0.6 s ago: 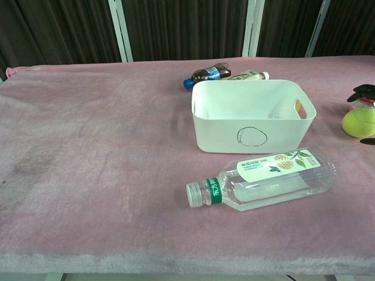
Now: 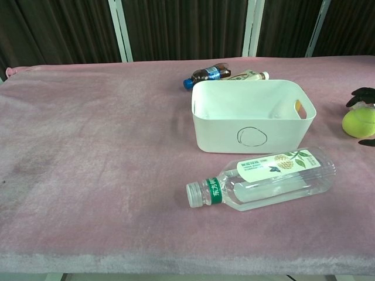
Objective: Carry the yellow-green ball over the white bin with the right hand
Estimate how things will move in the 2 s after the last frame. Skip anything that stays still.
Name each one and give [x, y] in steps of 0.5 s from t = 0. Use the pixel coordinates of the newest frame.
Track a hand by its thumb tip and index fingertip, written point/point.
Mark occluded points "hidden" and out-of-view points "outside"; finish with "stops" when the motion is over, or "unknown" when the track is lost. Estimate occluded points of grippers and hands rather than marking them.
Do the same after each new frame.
yellow-green tennis ball: [360, 122] [364, 120] [350, 59] [283, 89] [267, 113]
right robot hand: [359, 142]/[347, 106] [359, 133]/[353, 108] [337, 77]/[339, 42] [276, 103]/[271, 76] [313, 106]/[302, 54]

